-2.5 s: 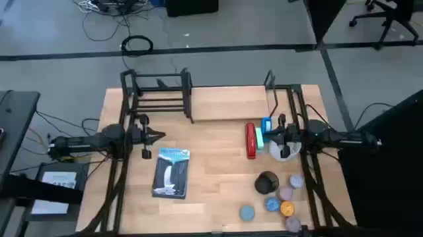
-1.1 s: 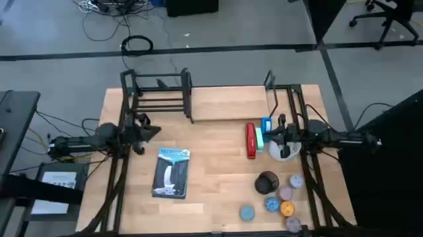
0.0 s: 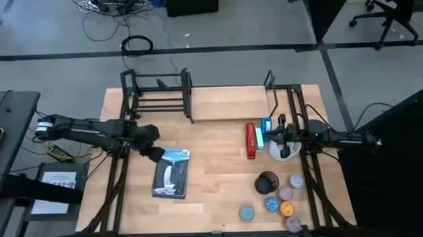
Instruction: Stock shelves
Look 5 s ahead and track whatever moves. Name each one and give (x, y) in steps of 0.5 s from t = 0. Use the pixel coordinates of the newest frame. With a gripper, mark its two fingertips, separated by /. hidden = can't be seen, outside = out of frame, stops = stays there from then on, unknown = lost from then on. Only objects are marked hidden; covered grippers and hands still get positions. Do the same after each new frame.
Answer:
black and blue notebooks: (171, 173) (171, 173) (170, 172) (169, 170) (167, 168) (166, 168) (167, 167) stops
left gripper: (157, 150)/(154, 157) (159, 156)/(156, 161) (161, 159)/(159, 163) (164, 157)/(162, 161) (165, 156)/(163, 159) (165, 155)/(163, 159) (166, 156)/(164, 160) (168, 156)/(165, 160) (169, 156)/(166, 161) (168, 158)/(163, 166) (180, 163)/(174, 173)

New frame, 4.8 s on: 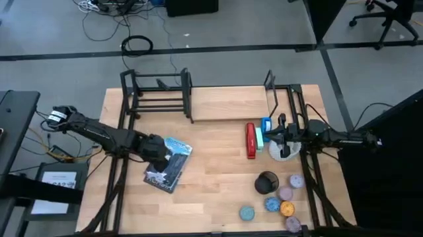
black mesh pen cup: (266, 182) (266, 182) (266, 182) (266, 182) (266, 182) (266, 182) (264, 179) (260, 176) (227, 136) (206, 100) (202, 90)
left gripper: (167, 160)/(161, 170) (199, 166)/(195, 178) (232, 173)/(229, 185) (260, 178)/(257, 192) (268, 181)/(260, 192) (267, 182)/(260, 189) (261, 180)/(259, 183) (257, 176)/(255, 180) (225, 136)/(225, 140) (205, 99)/(206, 102) (200, 88)/(202, 90)

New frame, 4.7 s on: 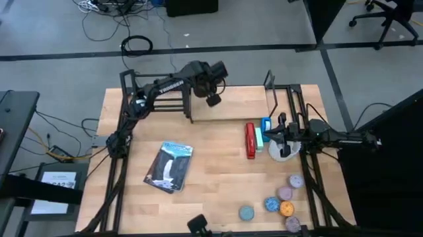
left gripper: (200, 85)/(202, 88) (200, 90)/(202, 92) (198, 89)/(203, 94) (204, 100)/(209, 108) (216, 120)/(219, 132) (228, 140)/(228, 156) (220, 140)/(221, 152) (212, 139)/(215, 147) (204, 138)/(207, 145) (199, 139)/(203, 145) (200, 140)/(204, 147)
right gripper: (263, 134)/(263, 136) (263, 134)/(263, 136) (263, 134)/(263, 136) (263, 132)/(263, 134) (263, 130)/(263, 132) (264, 128)/(264, 130) (268, 134)/(270, 138) (273, 140)/(276, 145) (273, 145)/(278, 151) (273, 148)/(277, 154) (274, 149)/(276, 152)

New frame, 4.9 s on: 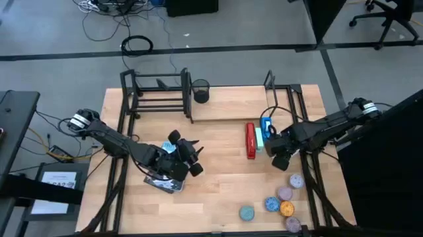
white round pen holder: (284, 147) (283, 145) (251, 127) (240, 97) (248, 87) (256, 85) stops
left gripper: (200, 140)/(204, 147) (200, 140)/(204, 147) (205, 140)/(209, 147) (206, 141)/(211, 148) (206, 141)/(211, 148) (206, 143)/(211, 150) (206, 144)/(210, 150) (205, 148)/(209, 155) stops
right gripper: (274, 149)/(276, 153) (274, 147)/(276, 150) (249, 125)/(250, 129) (238, 96)/(238, 100) (243, 87)/(243, 90) (250, 84)/(249, 88) (251, 83)/(249, 90) (251, 103)/(250, 113) (258, 154)/(263, 164) (264, 191)/(274, 200) (265, 202)/(278, 210)

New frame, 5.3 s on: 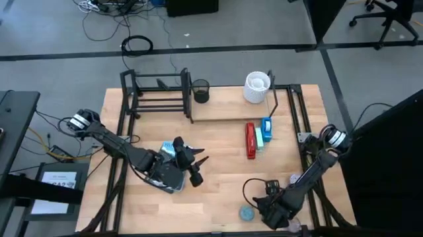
blue round container: hidden hidden (221, 102) (219, 96) (219, 93) hidden (219, 92) stops
right gripper: (266, 202)/(278, 209) (248, 158)/(254, 166) (227, 110)/(227, 121) (220, 90)/(217, 101) (221, 87)/(216, 99) (220, 95)/(218, 109) (237, 159)/(244, 173) (242, 201)/(255, 214) (240, 208)/(254, 220) (241, 207)/(253, 218) (241, 201)/(251, 211)

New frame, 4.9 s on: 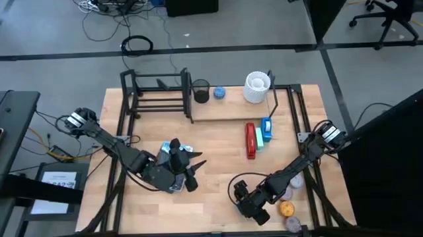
right gripper: (242, 206)/(252, 216) (238, 165)/(243, 175) (234, 123)/(235, 134) (232, 91)/(228, 102) (233, 90)/(229, 101) (234, 89)/(230, 100) (236, 87)/(231, 101) (226, 98)/(225, 113) (251, 160)/(258, 173) (279, 185)/(291, 193) (290, 186)/(306, 191)

